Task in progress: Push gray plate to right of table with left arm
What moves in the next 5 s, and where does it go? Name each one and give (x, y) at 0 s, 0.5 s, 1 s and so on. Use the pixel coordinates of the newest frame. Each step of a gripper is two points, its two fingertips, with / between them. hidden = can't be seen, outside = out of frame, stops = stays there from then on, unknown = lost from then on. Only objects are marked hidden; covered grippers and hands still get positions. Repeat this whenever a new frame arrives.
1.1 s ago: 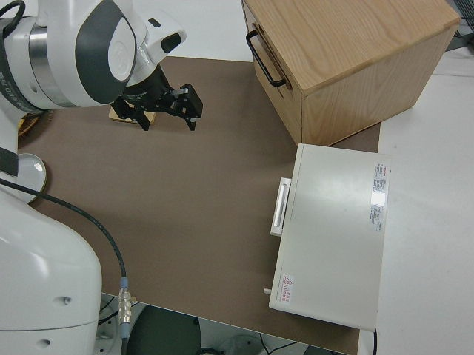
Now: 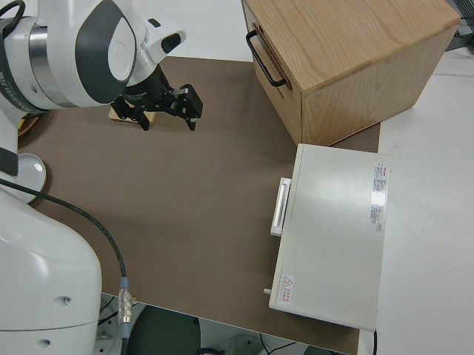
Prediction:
gray plate: (19, 180) (19, 180) (19, 180) (19, 180) (19, 180) (19, 180) (21, 180) (22, 180) (38, 182) (62, 185) (91, 190)
left gripper: outside outside outside outside outside outside outside (3, 182)/(1, 183) (18, 183)/(15, 184) (40, 185)/(37, 186) (69, 193)/(66, 193)

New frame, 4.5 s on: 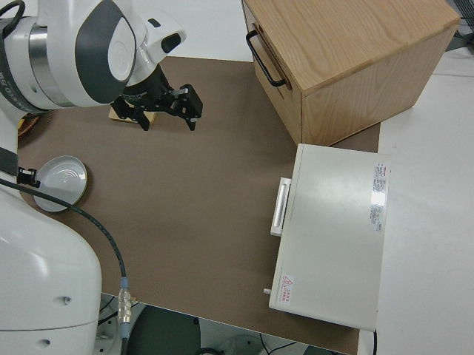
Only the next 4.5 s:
gray plate: (60, 184) (89, 189) (119, 195) (146, 200) (148, 201) stops
left gripper: (39, 185)/(36, 186) (67, 192)/(64, 193) (95, 200)/(92, 200) (122, 206)/(118, 207) (124, 208)/(112, 210) (126, 209)/(107, 212) outside outside outside outside

